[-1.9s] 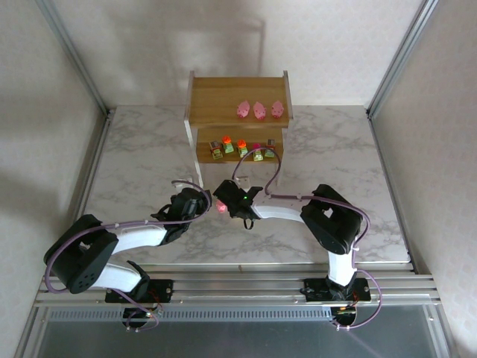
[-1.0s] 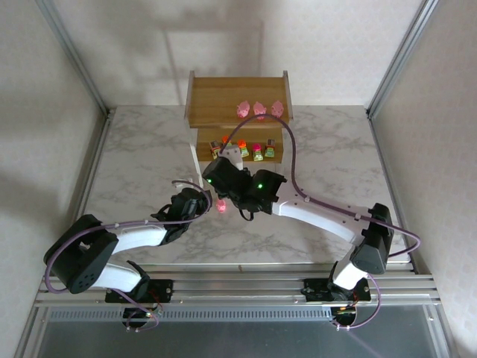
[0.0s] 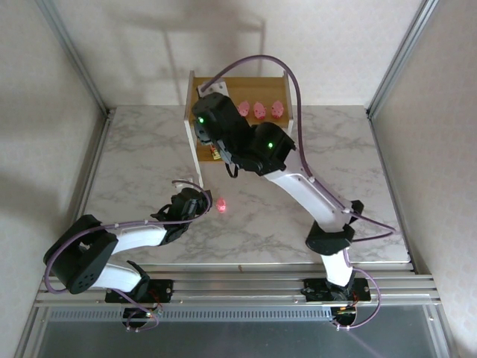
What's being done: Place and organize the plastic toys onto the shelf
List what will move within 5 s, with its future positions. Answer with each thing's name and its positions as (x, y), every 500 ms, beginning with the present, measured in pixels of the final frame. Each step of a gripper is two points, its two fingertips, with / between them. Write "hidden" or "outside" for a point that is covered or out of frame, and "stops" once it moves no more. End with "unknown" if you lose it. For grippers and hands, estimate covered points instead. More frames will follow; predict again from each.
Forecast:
robot's left gripper: (187, 194)/(205, 192) (187, 194)/(205, 191) (187, 193)/(205, 191) (187, 193)/(205, 191) (187, 193)/(205, 191) (187, 193)/(205, 191) (187, 193)/(206, 191) (187, 193)/(205, 191) (187, 193)/(205, 191) (190, 194)/(210, 192) (203, 196)/(222, 193)
robot's right gripper: (208, 114)/(211, 113) (217, 106)/(221, 105) (221, 108)/(224, 107) (222, 108)/(226, 107) (224, 108)/(228, 107) (223, 109)/(231, 107) (221, 108)/(233, 105) (219, 108)/(233, 105) (229, 104)/(245, 101) (267, 157)/(283, 153) (281, 208)/(295, 204)

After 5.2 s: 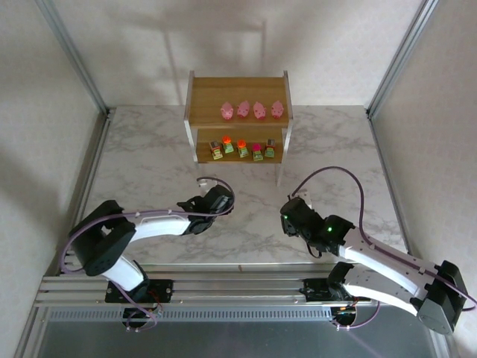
robot's left gripper: (208, 198)/(227, 196) (212, 206)/(228, 204) (215, 205)/(228, 204) (217, 205)/(225, 204) (217, 198)/(222, 198) (219, 169)/(226, 169) (213, 121)/(221, 120) (204, 105)/(212, 104) (203, 106)/(212, 105) (202, 106)/(214, 105) (200, 107)/(216, 104)

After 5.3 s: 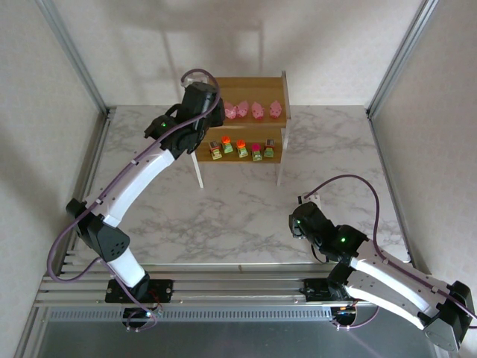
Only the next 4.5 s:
robot's left gripper: (200, 107)/(216, 104) (195, 102)/(214, 99) (188, 98)/(210, 94) (167, 102)/(200, 96) (147, 135)/(178, 126) (137, 163)/(163, 153) (118, 174)/(143, 163) (123, 172)/(148, 163) (128, 172)/(153, 166) (128, 172)/(154, 166)
robot's right gripper: (293, 217)/(301, 217) (293, 217)/(301, 217) (290, 218)/(304, 217) (286, 218)/(310, 217) (291, 210)/(319, 211) (317, 182)/(345, 190) (322, 174)/(349, 179) (315, 173)/(341, 176) (310, 174)/(334, 176) (310, 174)/(335, 175)

